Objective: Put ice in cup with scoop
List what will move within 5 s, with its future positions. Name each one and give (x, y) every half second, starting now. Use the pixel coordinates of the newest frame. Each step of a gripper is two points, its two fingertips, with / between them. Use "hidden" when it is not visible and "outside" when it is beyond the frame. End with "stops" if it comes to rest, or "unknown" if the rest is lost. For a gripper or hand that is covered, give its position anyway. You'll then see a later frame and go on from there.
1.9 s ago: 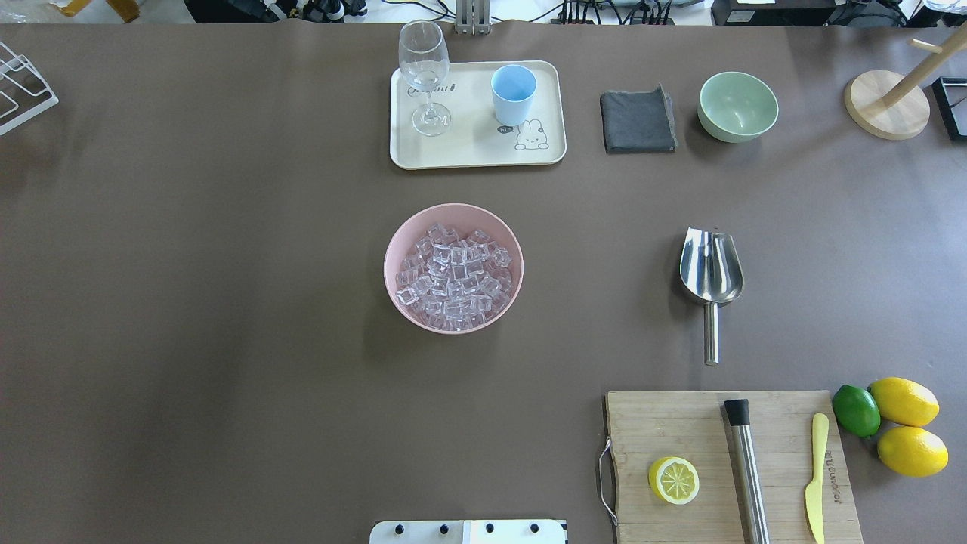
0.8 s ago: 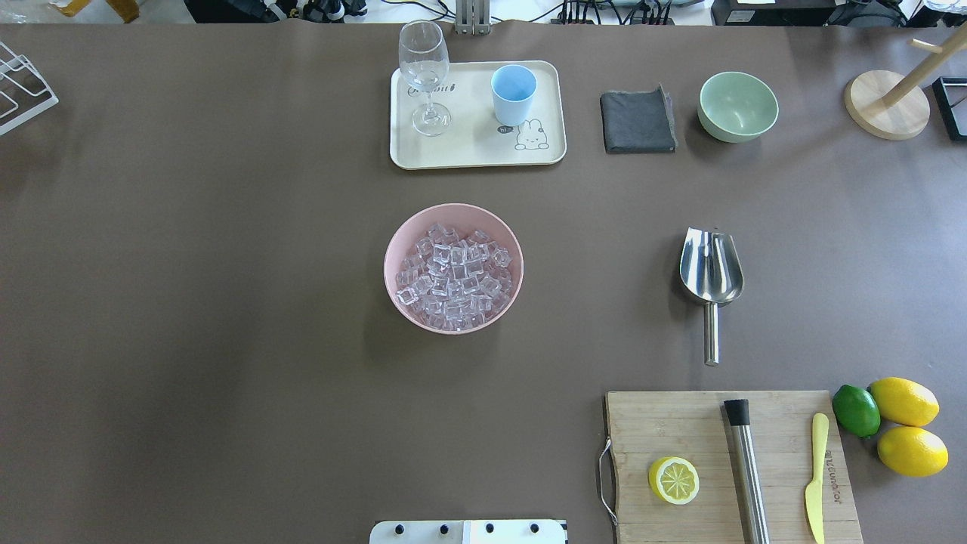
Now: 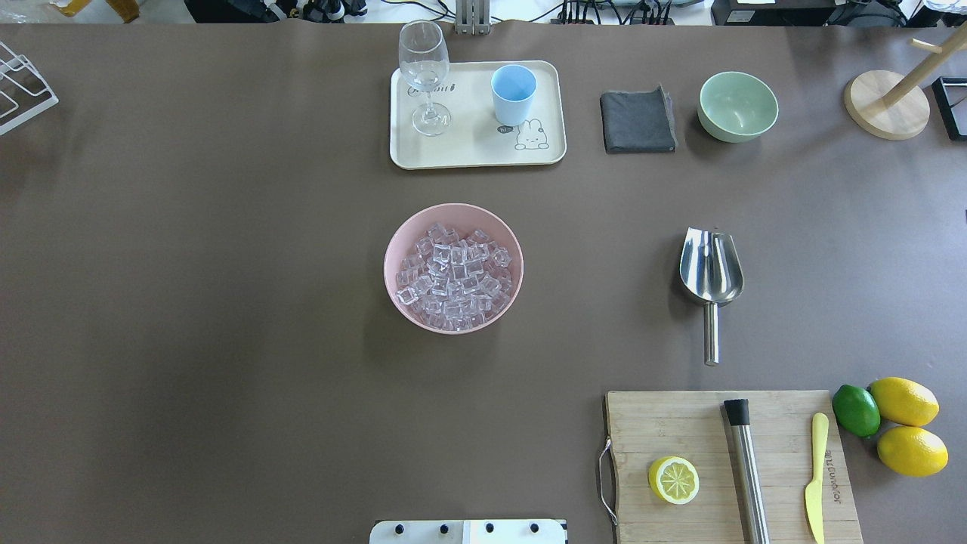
robot's left gripper: outside outside/(8, 188) (30, 145)/(60, 188) (116, 133)/(143, 178) (209, 145)/(228, 193) (266, 171)/(274, 220) (319, 210)/(319, 263) (359, 240)/(361, 294) (370, 251)/(370, 304) (378, 246)/(378, 298) (379, 245)/(380, 297)
robot's right gripper: (911, 233)/outside (798, 261)/(861, 283) (728, 297)/(789, 321) (707, 326)/(765, 339) (691, 324)/(747, 333) (685, 335)/(736, 343) (683, 348)/(735, 355) (684, 356)/(739, 359) (696, 342)/(745, 345) (681, 339)/(728, 345) (692, 348)/(730, 353)

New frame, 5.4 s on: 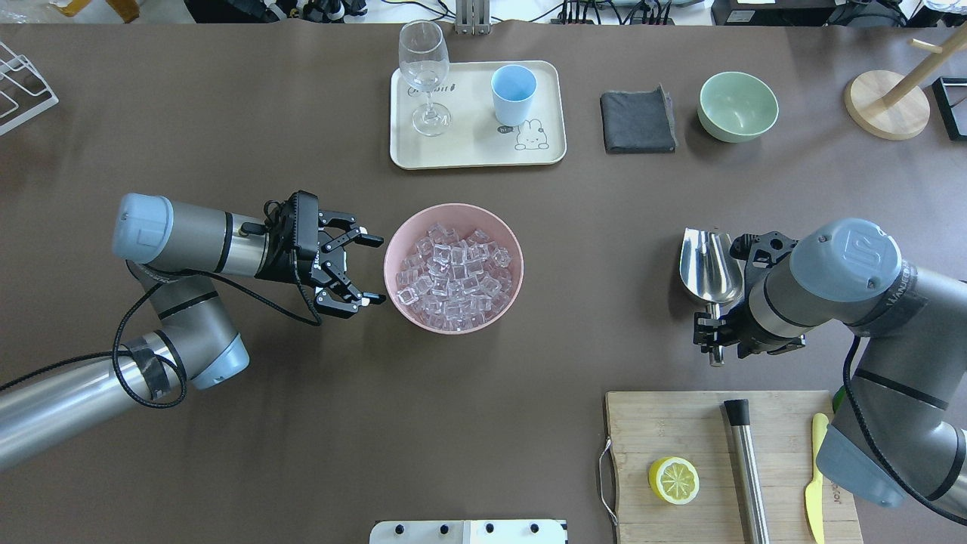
metal scoop: (712, 281) (712, 281) (712, 281) (714, 279) (724, 264) (756, 208) (778, 158) (717, 167) (665, 215) (626, 249) (582, 242)
robot's left gripper: (383, 248)/(384, 301) (389, 253)/(391, 306) (390, 254)/(392, 307) (389, 252)/(391, 305) (388, 248)/(390, 301) (389, 245)/(391, 298) (391, 253)/(393, 306) (390, 258)/(393, 312) (392, 258)/(394, 312) stops
robot's right gripper: (701, 346)/(734, 351) (693, 341)/(723, 346) (698, 342)/(725, 346) (703, 343)/(718, 345) (712, 331)/(726, 332) (778, 262)/(793, 258) (820, 222)/(832, 214) (783, 206)/(789, 194) (738, 238)/(740, 223) (713, 268)/(714, 253) (649, 236)/(651, 221)

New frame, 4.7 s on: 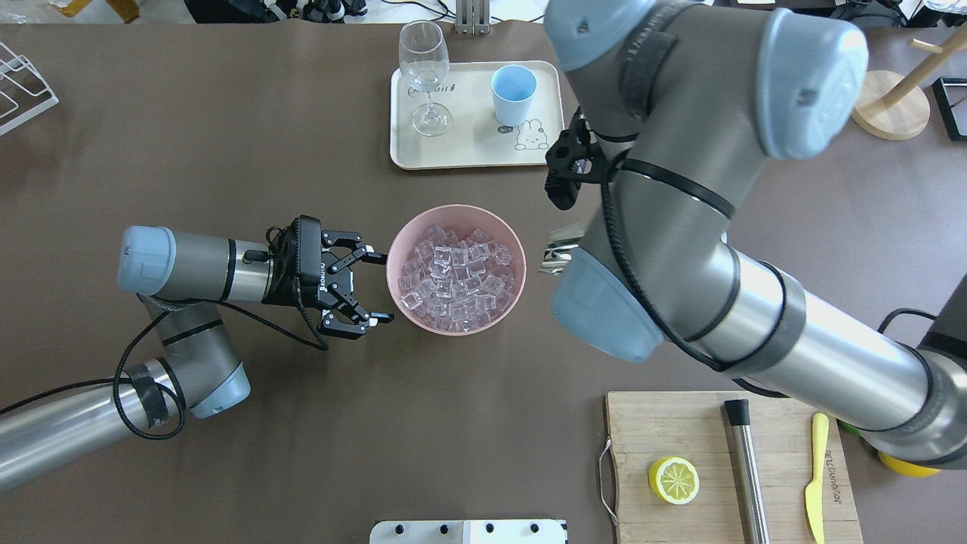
metal scoop: (609, 249) (567, 238) (545, 255) (539, 263) (528, 265) (518, 266) (510, 269) (501, 272) (491, 275) (488, 280) (487, 283)
robot's right gripper: (691, 259)/(693, 244) (636, 235)/(638, 221) (614, 268)/(618, 253) (614, 277)/(617, 262) (599, 272)/(603, 258) (591, 272)/(595, 258) (581, 275)/(585, 262) (572, 277)/(576, 264) (561, 280)/(565, 266) (553, 286)/(557, 272) (558, 293)/(562, 279)

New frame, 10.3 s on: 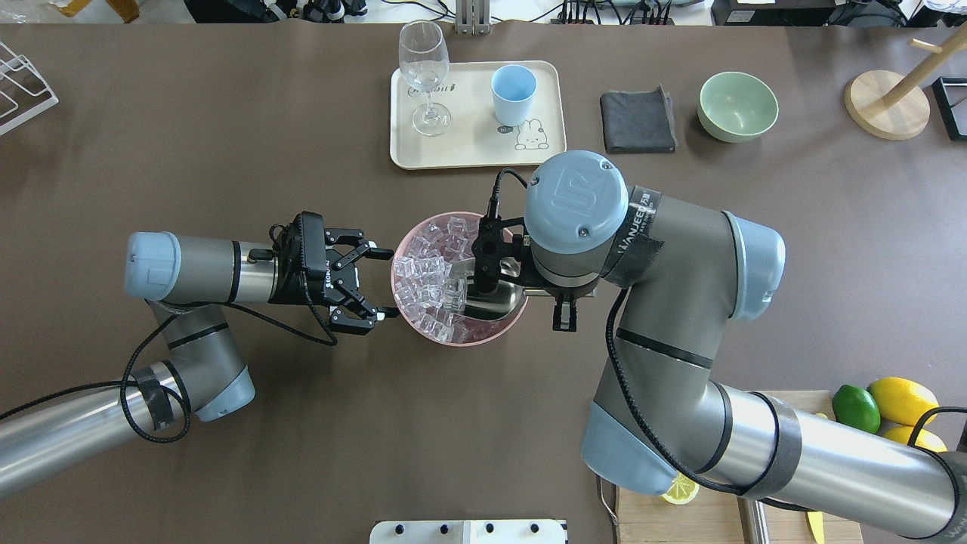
metal scoop: (491, 292) (488, 292) (489, 298) (489, 304) (489, 305) (492, 308) (504, 302) (512, 288) (537, 248) (579, 187) (621, 125)
pink bowl of ice: (461, 280) (465, 287) (467, 294) (470, 303) stops
clear ice cube: (455, 301) (455, 303) (455, 309) (457, 314) (457, 315) (461, 321) (468, 317) (473, 303) (495, 261) (536, 194) (576, 127)
robot's right gripper: (563, 301)/(564, 287) (558, 301)/(559, 287) (562, 306)/(562, 291) (559, 313)/(559, 298) (563, 308)/(563, 293) (569, 314)/(569, 299) (580, 307)/(580, 292) (587, 301)/(586, 286) (606, 266)/(606, 252) (660, 197)/(661, 183) (701, 148)/(704, 135)

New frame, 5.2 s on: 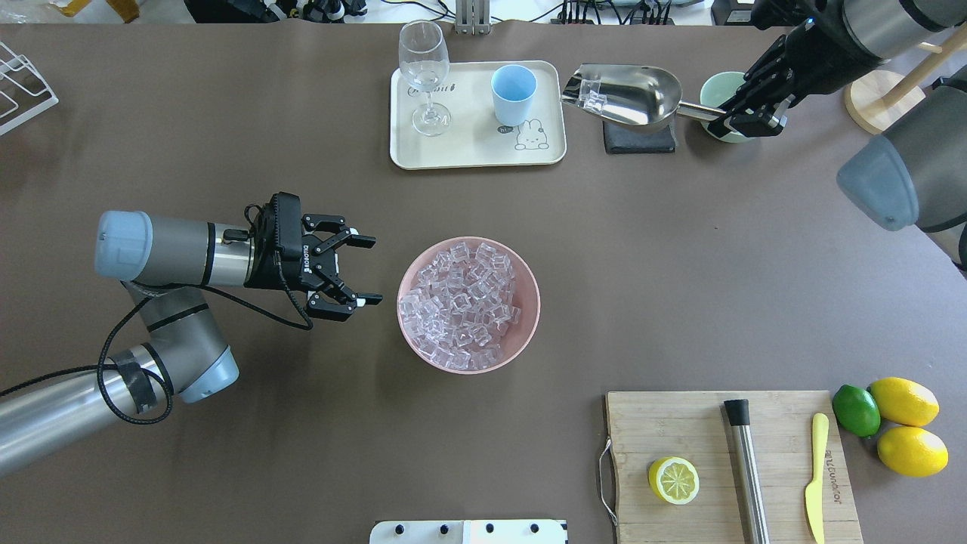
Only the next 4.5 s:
metal scoop: (639, 98) (629, 61) (611, 44) (594, 46) (582, 54) (574, 64) (571, 74) (567, 84) (675, 99) (815, 115)
clear ice cube: (594, 98) (587, 56) (571, 36) (555, 38) (544, 49) (534, 61) (525, 76) (516, 90) hidden hidden
robot's left gripper: (373, 245)/(378, 298) (337, 236)/(341, 288) (286, 221)/(289, 271) (223, 252)/(230, 301) (161, 263)/(179, 304) (84, 249)/(118, 274) (7, 242)/(61, 250) outside/(39, 235) outside/(51, 226) outside/(16, 222)
robot's right gripper: (711, 130)/(715, 118) (695, 92)/(701, 83) (664, 69)/(671, 61) (632, 78)/(639, 70) (618, 81)/(625, 73) (622, 92)/(630, 85) (609, 97)/(617, 89) (609, 103)/(617, 96) (681, 141)/(688, 132) (876, 150)/(884, 140)

